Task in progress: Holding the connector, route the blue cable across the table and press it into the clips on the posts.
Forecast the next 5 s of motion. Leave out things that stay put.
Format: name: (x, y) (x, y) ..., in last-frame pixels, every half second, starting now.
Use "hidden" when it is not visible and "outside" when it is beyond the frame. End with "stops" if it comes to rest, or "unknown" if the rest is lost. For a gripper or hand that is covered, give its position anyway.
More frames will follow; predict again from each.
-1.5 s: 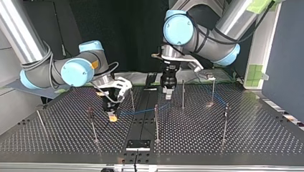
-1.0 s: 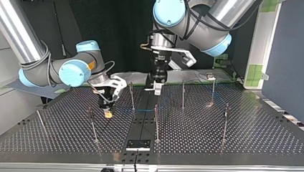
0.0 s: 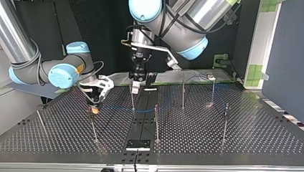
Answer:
small cable connector: (97, 108) (96, 108) (94, 108) (93, 108) (92, 109) (92, 109) (94, 103) (97, 97) (99, 90) (102, 88) (102, 87)
robot's left gripper: (136, 90) (137, 96) (138, 109) (138, 114) (137, 114) (139, 112) (139, 102) (140, 93) (140, 79) (137, 81) (140, 82)
robot's right gripper: (98, 107) (95, 107) (95, 107) (94, 107) (93, 108) (93, 108) (96, 104) (99, 96) (100, 89) (105, 85) (103, 87)

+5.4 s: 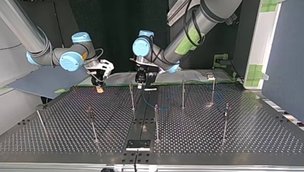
small cable connector: (101, 88) (99, 90) (96, 93) (95, 94) (94, 94) (91, 94) (85, 94) (84, 93) stops
robot's left gripper: (140, 88) (141, 93) (144, 98) (143, 98) (143, 90) (130, 82) (116, 74) (117, 76) (116, 81) (109, 86) (110, 87)
robot's right gripper: (102, 87) (100, 89) (98, 92) (96, 94) (96, 93) (93, 93) (87, 94) (86, 93) stops

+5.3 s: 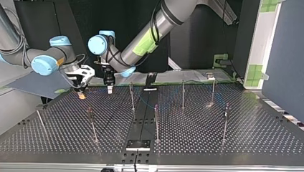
blue cable: (164, 95) (164, 95) (164, 95) (163, 95) (161, 96) (160, 96) (158, 97) (157, 97) (156, 97) stops
small cable connector: (83, 94) (84, 94) (83, 96) (81, 101) (77, 104) (74, 106) (72, 107) (72, 108) stops
robot's left gripper: (110, 91) (114, 93) (112, 93) (111, 97) (108, 97) (104, 98) (105, 101) (106, 106) (102, 113) (105, 116) (106, 119)
robot's right gripper: (85, 93) (86, 94) (86, 95) (85, 100) (79, 104) (76, 107) (76, 107) (73, 109) (74, 109) (73, 109) (71, 110)

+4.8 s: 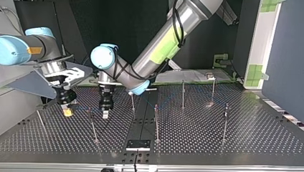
robot's left gripper: (106, 118) (106, 119) (106, 114) (111, 107) (108, 99) (104, 98) (105, 98) (104, 95) (105, 86) (114, 76) (121, 66)

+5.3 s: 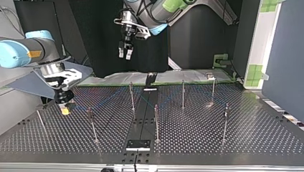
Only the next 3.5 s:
robot's left gripper: (125, 57) (139, 47) (152, 39) (159, 31) stops

